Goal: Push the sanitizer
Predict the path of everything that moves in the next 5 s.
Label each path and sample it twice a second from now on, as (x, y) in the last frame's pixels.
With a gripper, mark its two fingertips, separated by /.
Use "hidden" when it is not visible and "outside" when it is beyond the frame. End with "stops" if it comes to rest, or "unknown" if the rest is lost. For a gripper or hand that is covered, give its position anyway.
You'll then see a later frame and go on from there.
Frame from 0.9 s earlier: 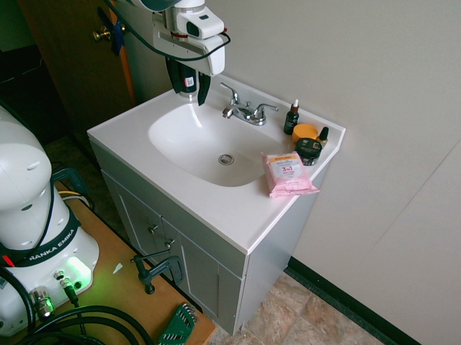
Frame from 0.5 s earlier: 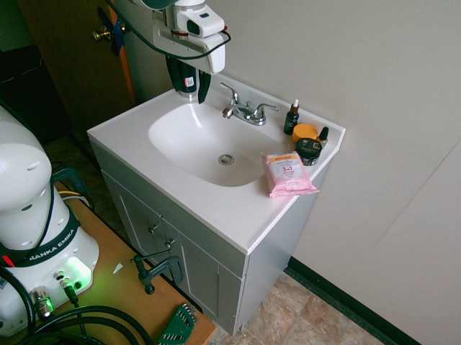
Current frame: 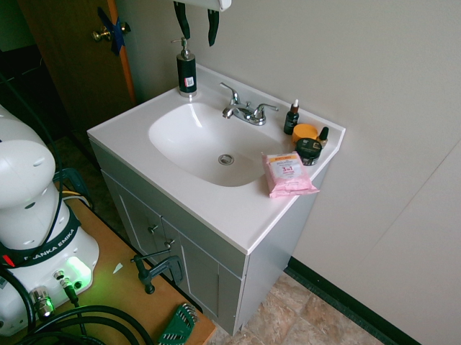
gripper: (212, 48)/(190, 41) (208, 24)/(190, 21) (196, 24)/(185, 22) (185, 29)/(184, 29) (182, 37)/(182, 37) (186, 34)/(186, 34) (184, 34)/(184, 34) (185, 39)/(185, 39) (188, 33)/(188, 33) (204, 43)/(204, 43) (201, 85)/(191, 81)

